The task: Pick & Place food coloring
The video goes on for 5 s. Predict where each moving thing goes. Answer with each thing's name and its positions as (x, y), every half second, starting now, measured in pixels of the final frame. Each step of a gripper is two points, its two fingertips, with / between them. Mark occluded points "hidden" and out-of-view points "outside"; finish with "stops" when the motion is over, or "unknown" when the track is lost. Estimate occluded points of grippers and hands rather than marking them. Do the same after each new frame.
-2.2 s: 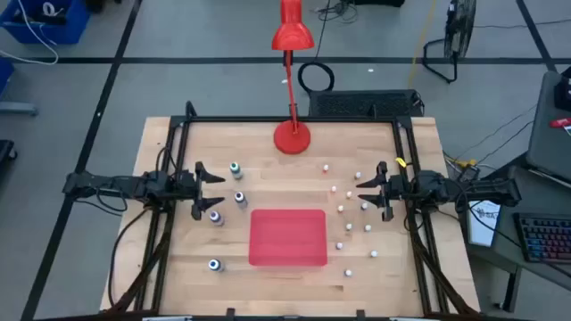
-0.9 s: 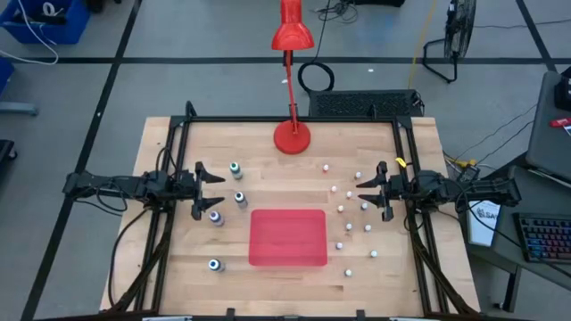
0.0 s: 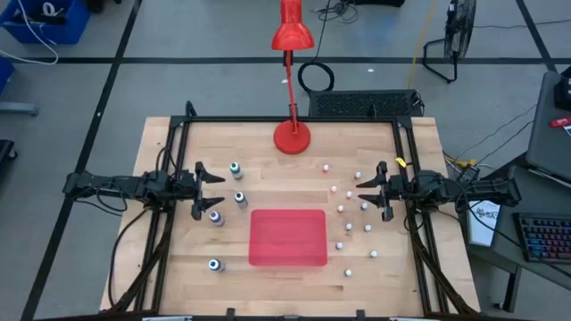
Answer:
robot's right gripper: (355, 197)/(355, 189) (355, 197)/(355, 189) (355, 197)/(355, 189) (355, 197)/(355, 189) (355, 197)/(355, 189) (356, 195)/(356, 187) (360, 171)/(362, 164) (360, 161)/(369, 151) (360, 169)/(369, 158) (355, 181)/(363, 172) (354, 182)/(362, 173)

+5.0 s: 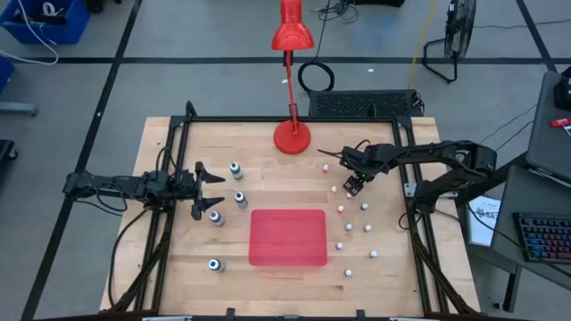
robot's right gripper: (354, 182)/(362, 173) (351, 181)/(360, 172) (354, 177)/(355, 175) (344, 168)/(346, 166) (301, 197)/(301, 193) (287, 230)/(286, 226) (300, 231)/(300, 228) (301, 235)/(299, 225) (303, 213)/(303, 200) (321, 154)/(328, 142) (321, 165)/(327, 155)

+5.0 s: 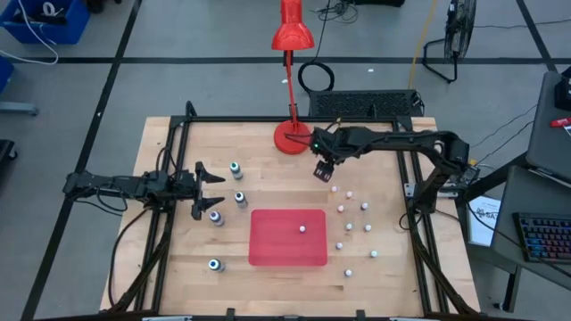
robot's right gripper: (321, 165)/(327, 155) (320, 171)/(325, 162) (319, 175)/(324, 165) (321, 170)/(323, 165) (312, 169)/(313, 167) (298, 198)/(298, 195) (301, 231)/(301, 228) (309, 234)/(309, 231) (308, 234)/(308, 227) (308, 233)/(308, 223) (329, 187)/(334, 177)

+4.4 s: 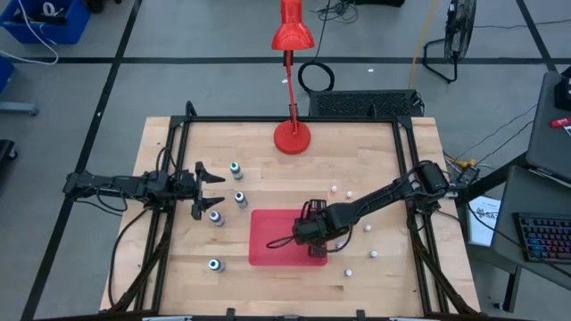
robot's right gripper: (308, 235)/(308, 224) (323, 197)/(327, 187) (327, 189)/(332, 180) (328, 195)/(333, 186) (328, 191)/(332, 183) (328, 195)/(331, 187) (328, 193)/(330, 188) (321, 192)/(322, 189) (300, 228)/(300, 224) (309, 252)/(308, 249) (307, 252)/(306, 245)

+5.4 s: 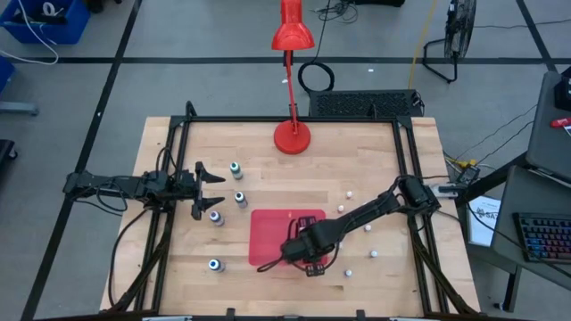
robot's right gripper: (307, 253)/(305, 243) (318, 231)/(318, 221) (342, 199)/(346, 185) (349, 197)/(354, 184) (346, 197)/(351, 185) (346, 195)/(351, 185) (348, 191)/(349, 189) (348, 192)/(348, 191) (327, 191)/(327, 191) (328, 196)/(328, 196) (371, 166)/(377, 159)

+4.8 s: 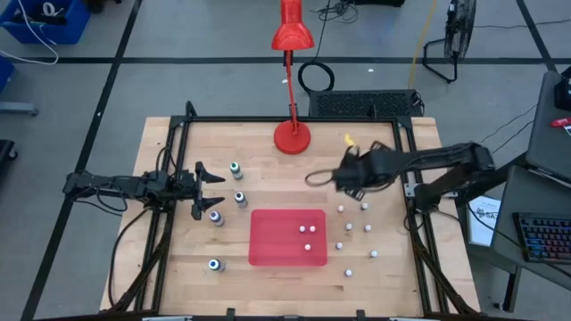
small white-capped orange food coloring bottle: hidden hidden hidden hidden hidden hidden (326, 187) (321, 211) (318, 226) stops
robot's left gripper: (227, 180)/(226, 198) (227, 180)/(226, 198) (227, 180)/(226, 198) (227, 180)/(226, 198) (227, 180)/(226, 198) (227, 180)/(226, 198) (227, 180)/(226, 198) (224, 175)/(223, 192) (220, 164)/(220, 178) (241, 176)/(243, 190) (305, 206)/(303, 227)
robot's right gripper: (363, 168)/(366, 164) (381, 172)/(391, 165) (387, 173)/(398, 169) (392, 172)/(397, 171) (391, 170)/(393, 169) (357, 163)/(359, 162) (325, 191)/(325, 189) (318, 223)/(317, 221) (317, 227)/(317, 225) (315, 221)/(315, 219) (314, 226)/(314, 224)

